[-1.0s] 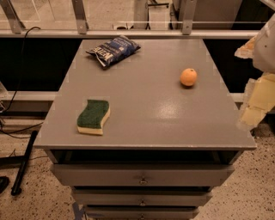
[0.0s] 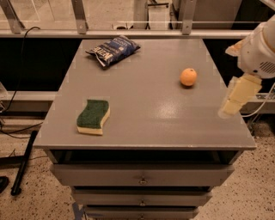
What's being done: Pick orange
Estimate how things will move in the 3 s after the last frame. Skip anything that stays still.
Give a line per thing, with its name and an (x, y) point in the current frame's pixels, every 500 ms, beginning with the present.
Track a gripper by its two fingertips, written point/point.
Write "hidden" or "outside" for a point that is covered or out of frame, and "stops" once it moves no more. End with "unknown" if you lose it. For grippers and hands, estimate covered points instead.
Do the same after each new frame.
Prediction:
orange: (189, 77) (189, 77) (189, 77) (189, 77) (189, 77) (189, 75) (190, 69)
robot gripper: (223, 115)/(226, 51) (202, 104)/(214, 53) (188, 96)/(204, 54) (182, 92)/(197, 60) (179, 88)/(188, 70) (181, 80)/(185, 69) (182, 74)/(185, 61)

